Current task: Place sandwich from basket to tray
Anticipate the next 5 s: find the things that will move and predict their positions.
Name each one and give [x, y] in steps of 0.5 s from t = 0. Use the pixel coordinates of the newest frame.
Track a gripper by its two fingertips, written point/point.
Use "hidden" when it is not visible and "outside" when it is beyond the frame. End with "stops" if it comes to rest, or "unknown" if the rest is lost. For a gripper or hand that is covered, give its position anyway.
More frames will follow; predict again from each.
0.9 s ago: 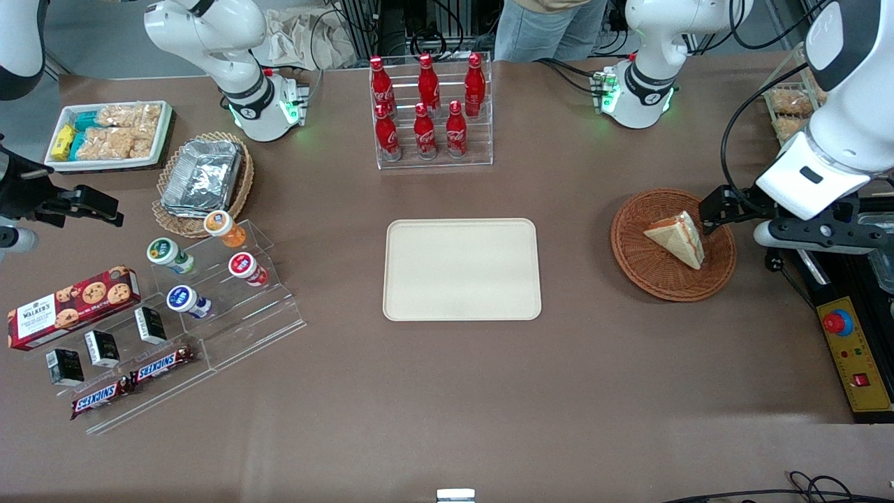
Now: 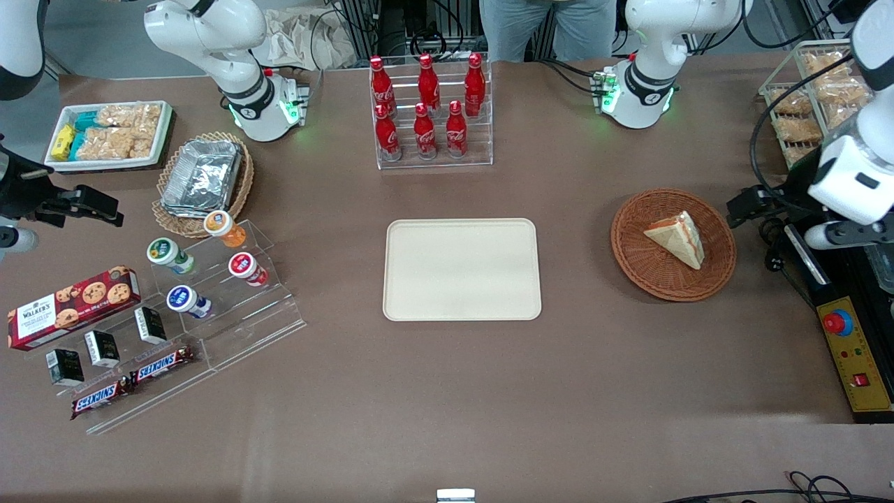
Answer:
triangular sandwich: [677, 239] [677, 239] [677, 239] [677, 239] [677, 239] [677, 239] [677, 239] [677, 239] [697, 234] [668, 230] [610, 237]
gripper: [728, 224]/[782, 218] [748, 198]/[792, 176] [745, 169]/[776, 140] [712, 212]/[738, 183] [683, 235]/[705, 207] [670, 241]/[692, 214] [670, 242]/[688, 217] [673, 239]/[680, 229] [687, 232]/[694, 225] [677, 217]/[686, 211] [578, 211]/[589, 209]

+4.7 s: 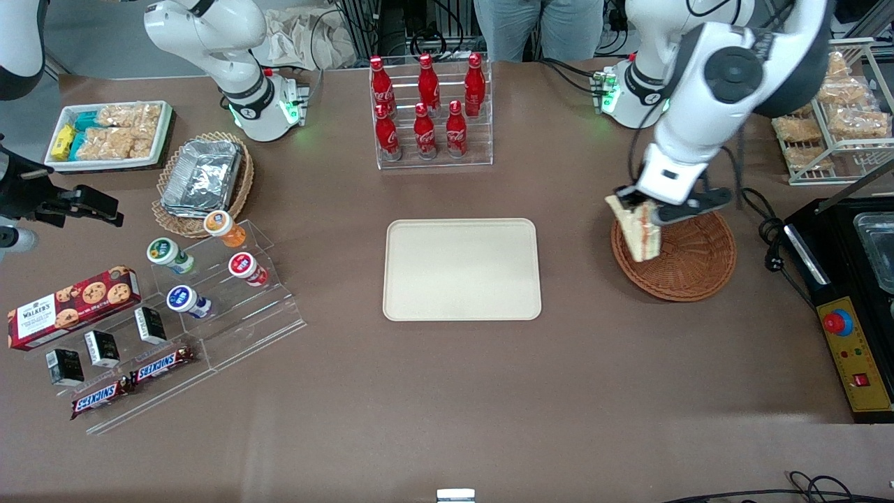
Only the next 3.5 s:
triangular sandwich: [637, 228] [588, 245] [540, 262] [522, 263] stops
gripper: [631, 211]/[642, 208] [553, 225]/[564, 224] [532, 243]/[542, 242] [516, 249]/[526, 248] [512, 252]/[531, 252] [501, 254]/[539, 254] [540, 270]/[586, 265] [637, 270]/[688, 265]

